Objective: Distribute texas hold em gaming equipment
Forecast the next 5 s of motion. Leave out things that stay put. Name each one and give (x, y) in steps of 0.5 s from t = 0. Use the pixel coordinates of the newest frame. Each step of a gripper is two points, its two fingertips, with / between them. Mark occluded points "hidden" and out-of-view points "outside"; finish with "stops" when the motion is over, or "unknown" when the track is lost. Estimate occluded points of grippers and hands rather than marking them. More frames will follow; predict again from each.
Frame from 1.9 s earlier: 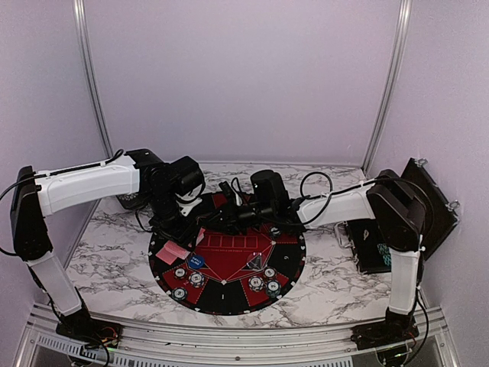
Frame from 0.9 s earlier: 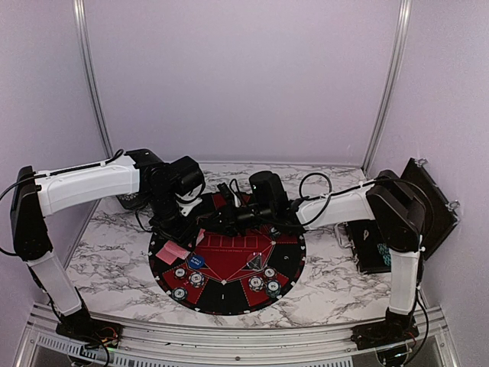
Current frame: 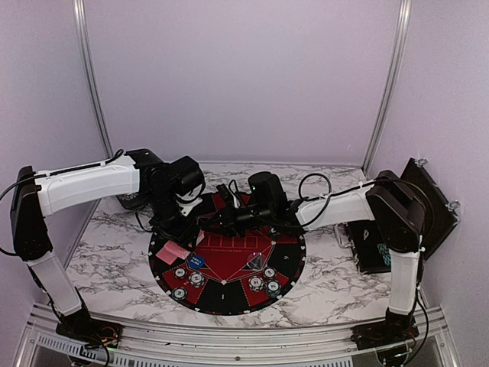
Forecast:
red-backed playing card: (192, 235) (192, 235) (193, 234) (193, 233) (196, 232) (198, 229) (205, 224) (224, 215) (248, 203) (264, 196) (264, 202)
right gripper: (199, 221)/(201, 229) (199, 222)/(201, 228) (202, 224)/(202, 226) (203, 224)/(203, 226) (207, 221)/(207, 223) (210, 219)/(210, 220) (218, 214)/(218, 215) (237, 205)/(237, 206) (260, 193)/(260, 194) (276, 188)/(276, 189) (277, 195)/(277, 197)

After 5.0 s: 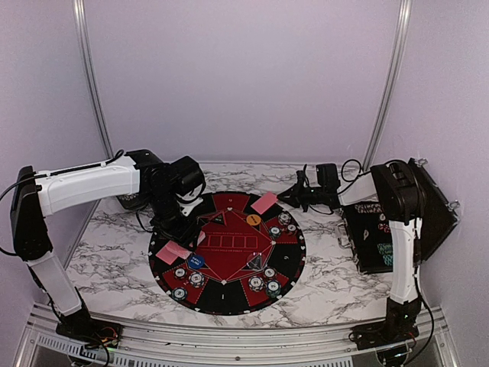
deck of red-backed cards: (187, 239) (187, 239) (187, 239) (187, 239) (190, 241) (195, 240) stops
red-backed playing card: (189, 239) (189, 239) (189, 239) (189, 239) (192, 240) (196, 239) stops
left gripper: (193, 247)/(186, 248) (193, 247)/(186, 248) (193, 247)/(186, 248) (193, 247)/(186, 248) (196, 249)/(189, 251) (200, 249)/(194, 251) stops
right gripper: (277, 196)/(277, 197) (278, 200)/(278, 201) (273, 201)/(274, 204) (278, 187)/(279, 192) (268, 196)/(272, 202) (244, 210)/(248, 219) (223, 225)/(226, 233) (212, 222)/(214, 231) (206, 224)/(209, 235) (203, 227)/(206, 238) (205, 230)/(207, 236)

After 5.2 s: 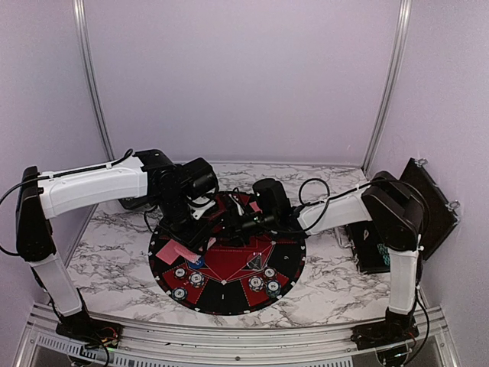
right gripper: (206, 231)/(207, 236) (207, 228)/(209, 234) (209, 226)/(211, 232) (206, 224)/(209, 234) (204, 228)/(207, 237) (207, 228)/(209, 234) (210, 224)/(211, 229) stops

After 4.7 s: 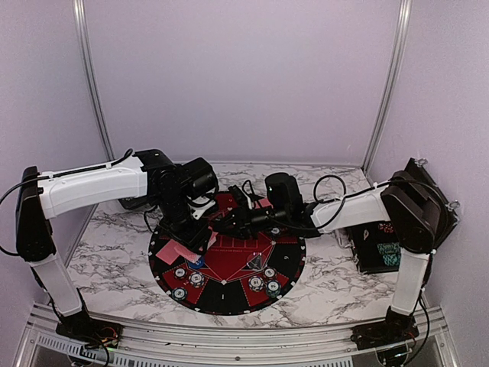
red-backed playing card: (203, 238) (203, 238) (207, 234) (213, 230) (233, 224) (256, 219) (295, 236) (300, 253) (294, 256) (286, 260) (286, 261)
right gripper: (211, 224)/(212, 229) (212, 227)/(212, 229) (217, 225)/(217, 226) (225, 221)/(225, 223) (247, 216)/(247, 217) (271, 212)/(271, 213) (310, 231)/(310, 233) (314, 249)/(314, 251) (307, 254)/(307, 255) (300, 259)/(300, 260) (303, 254)/(303, 259)

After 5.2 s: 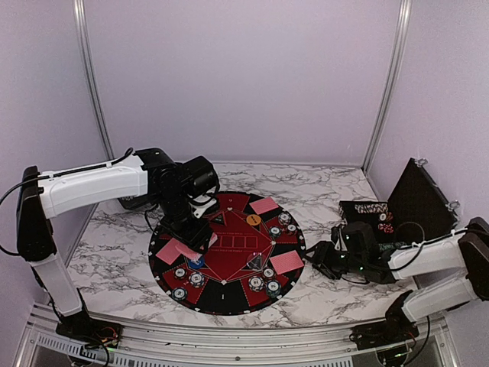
right gripper: (305, 252)/(305, 258) (298, 226)/(300, 234) (270, 217)/(273, 226) (229, 221)/(234, 231) (214, 224)/(218, 234) (206, 226)/(209, 237) (204, 227)/(207, 238) (208, 228)/(210, 236) (209, 225)/(212, 234) (207, 224)/(210, 234) (204, 227)/(207, 238)

